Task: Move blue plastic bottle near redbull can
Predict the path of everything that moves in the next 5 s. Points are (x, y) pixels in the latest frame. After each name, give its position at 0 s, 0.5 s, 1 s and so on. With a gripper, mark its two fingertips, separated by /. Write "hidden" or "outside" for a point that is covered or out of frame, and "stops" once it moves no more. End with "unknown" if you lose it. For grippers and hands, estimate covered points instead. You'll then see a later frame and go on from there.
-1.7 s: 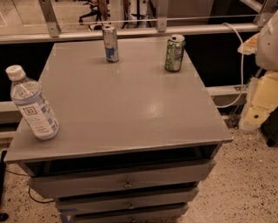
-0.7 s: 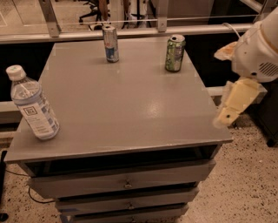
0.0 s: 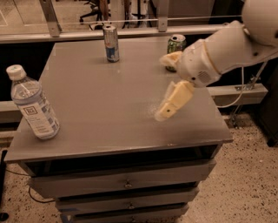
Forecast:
clear plastic bottle with white cap: (34, 106) (34, 106) (34, 106) (34, 106) (34, 106) (34, 106) (34, 106) (36, 106) (42, 105) (56, 100) (74, 89)
robot gripper: (159, 117)/(161, 61) (155, 116)/(157, 60) (135, 118)/(140, 61) (104, 120)/(111, 65) (73, 122)/(81, 69) (49, 124)/(58, 73) (30, 126)/(42, 75) (20, 123)/(32, 78) (24, 115)/(35, 81) (37, 104)/(47, 78) (55, 93)/(66, 68)

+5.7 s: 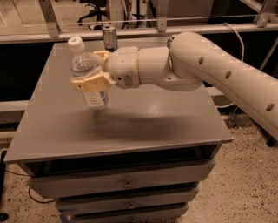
clear plastic bottle with white cap: (89, 76) (104, 55) (119, 40) (122, 39) (124, 39) (127, 41) (127, 40) (124, 41) (120, 41) (121, 42) (122, 43)
robot gripper: (72, 81)/(83, 57) (87, 61)/(98, 37) (104, 44)/(117, 23) (107, 41)/(121, 24) (110, 40)/(124, 25) (114, 41)/(127, 27) (114, 39)/(128, 27) (111, 40)/(125, 28) (108, 39)/(121, 28) (108, 41)/(121, 29) (109, 41)/(122, 30)

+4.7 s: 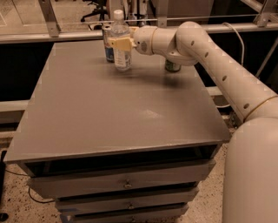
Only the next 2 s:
robot gripper: (108, 41)/(121, 30) (108, 43)/(123, 29) (107, 49)/(128, 26) (111, 52)/(137, 23) (117, 48)/(143, 15)

